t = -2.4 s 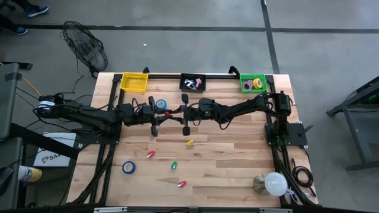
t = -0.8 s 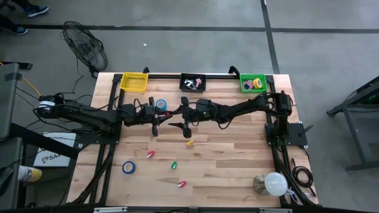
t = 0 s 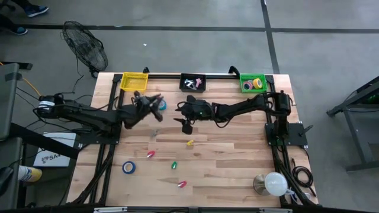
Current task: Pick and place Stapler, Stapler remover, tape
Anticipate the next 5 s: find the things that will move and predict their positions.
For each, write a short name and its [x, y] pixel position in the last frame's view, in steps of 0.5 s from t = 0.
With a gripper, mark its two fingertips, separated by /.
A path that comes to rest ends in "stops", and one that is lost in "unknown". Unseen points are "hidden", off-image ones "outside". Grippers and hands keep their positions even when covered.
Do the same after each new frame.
robot's left gripper: [160, 93]/[162, 95] [145, 81]/[148, 82] [138, 78]/[140, 78] [140, 76]/[142, 76] [141, 78]/[143, 78] [140, 79]/[145, 78] [148, 79]/[152, 80] [156, 87]/[159, 89] [158, 91]/[162, 94] [156, 97]/[160, 100] [157, 100]/[160, 102]

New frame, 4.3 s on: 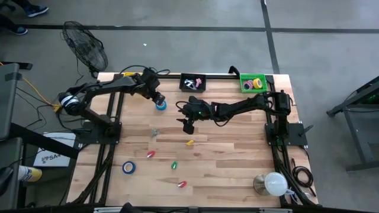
light blue tape roll: [161, 105] [161, 105] [161, 105] [161, 106] [166, 105] [171, 103] [172, 105] [175, 104] [178, 103] [183, 106] [188, 109]
robot's left gripper: [157, 95]/[160, 98] [157, 99]/[160, 101] [155, 103]/[158, 105] [157, 104]/[157, 105] [164, 100]/[164, 101] [170, 97]/[170, 98] [170, 99]/[171, 100] [174, 100]/[174, 101] [180, 98]/[180, 99] [185, 100]/[185, 101] [188, 102]/[188, 103]
robot's right gripper: [177, 119]/[178, 111] [177, 119]/[178, 111] [177, 119]/[178, 111] [177, 119]/[178, 111] [178, 118]/[179, 110] [175, 115]/[177, 107] [173, 116]/[174, 108] [174, 122]/[173, 114] [175, 117]/[176, 108] [180, 122]/[181, 112] [189, 125]/[191, 115]

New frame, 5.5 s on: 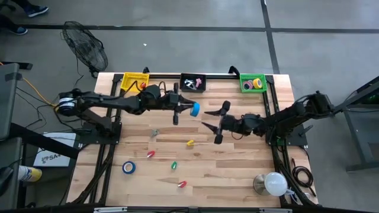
light blue tape roll: [195, 109] [198, 109] [200, 108] [200, 108] [200, 109] [200, 109] [209, 101] [226, 88] [237, 85] [245, 84] [253, 84]
robot's left gripper: [196, 103]/[196, 104] [200, 101]/[200, 102] [201, 101]/[201, 102] [201, 101]/[201, 102] [201, 102]/[201, 103] [200, 99]/[201, 103] [192, 88]/[195, 96] [185, 91]/[189, 99] [182, 90]/[186, 98] [177, 88]/[181, 96] [174, 88]/[178, 96]
robot's right gripper: [201, 123]/[204, 114] [200, 123]/[202, 114] [199, 121]/[201, 112] [199, 119]/[200, 114] [195, 116]/[195, 112] [195, 116]/[195, 114] [200, 109]/[200, 108] [221, 89]/[222, 88] [239, 82]/[240, 82] [246, 80]/[247, 80] [251, 80]/[252, 81]

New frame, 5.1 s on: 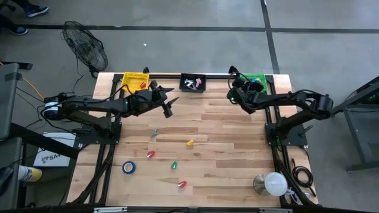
robot's right gripper: [251, 80]/[252, 81] [250, 83]/[251, 84] [256, 82]/[257, 83] [255, 79]/[256, 80] [254, 79]/[255, 80] [254, 77]/[257, 80] [252, 77]/[257, 81] [251, 78]/[255, 82] [252, 75]/[257, 79] [253, 78]/[258, 82] [255, 80]/[260, 84]

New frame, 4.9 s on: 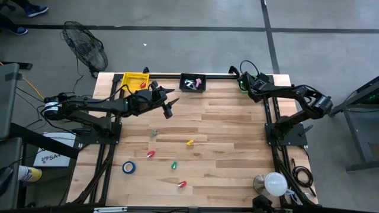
robot's left gripper: [175, 89]/[179, 97] [175, 89]/[179, 97] [174, 89]/[179, 97] [170, 88]/[175, 96] [156, 92]/[161, 99] [151, 110]/[155, 116] [148, 110]/[152, 116] [150, 107]/[154, 112] [145, 115]/[151, 119] [145, 125]/[151, 130] [146, 131]/[151, 136]
robot's right gripper: [254, 80]/[260, 83] [254, 79]/[260, 83] [253, 81]/[259, 84] [253, 78]/[260, 80] [246, 80]/[253, 78] [233, 88]/[240, 84] [222, 105]/[225, 98] [210, 120]/[211, 112] stops

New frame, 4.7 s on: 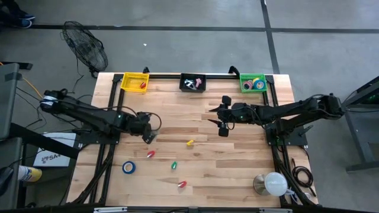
grey staple remover: [155, 133] hidden hidden hidden hidden hidden hidden [184, 83] [189, 79] [191, 81] [191, 83]
robot's left gripper: [145, 128]/[151, 133] [146, 132]/[152, 137] [151, 131]/[157, 137] [153, 132]/[156, 136] [154, 133]/[155, 135] [166, 121]/[167, 122] [179, 98]/[180, 100] [180, 84]/[181, 85] [188, 80]/[189, 81] stops
robot's right gripper: [208, 120]/[209, 112] [208, 120]/[209, 112] [208, 120]/[209, 112] [208, 120]/[209, 112] [208, 120]/[209, 112] [208, 118]/[210, 110] [209, 115]/[211, 107] [210, 110]/[212, 103] [211, 99]/[214, 92] stops

